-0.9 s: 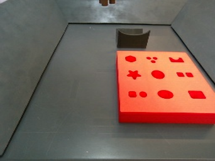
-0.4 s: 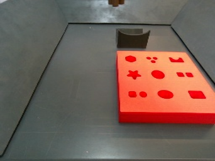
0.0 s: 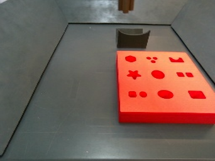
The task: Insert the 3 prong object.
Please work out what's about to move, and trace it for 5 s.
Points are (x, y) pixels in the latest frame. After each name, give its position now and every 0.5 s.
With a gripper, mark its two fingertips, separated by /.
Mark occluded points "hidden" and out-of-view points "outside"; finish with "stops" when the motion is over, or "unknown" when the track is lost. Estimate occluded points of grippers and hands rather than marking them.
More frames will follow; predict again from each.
brown three-prong peg: (126, 6) (135, 17) (147, 15) (156, 16) (165, 16) (161, 31) (163, 35) (167, 34) (168, 35) (164, 40) (159, 42)
gripper: outside (145, 5)/(128, 7) (158, 4)/(142, 6) (165, 6)/(149, 8) (174, 8)/(158, 10) (169, 29)/(155, 30) (170, 36)/(156, 37) (176, 26)/(163, 28) (175, 31)/(163, 33) (174, 39)/(162, 40) (166, 40)/(154, 41)

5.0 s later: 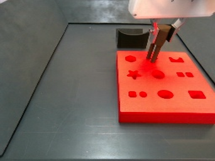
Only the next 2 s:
brown three-prong peg: (159, 42) (159, 44) (159, 45) (157, 50) (153, 57)
gripper: (166, 40)/(154, 41) (166, 40)/(154, 41) (165, 40)/(153, 41) (166, 47)/(154, 48) (159, 55)/(148, 55)

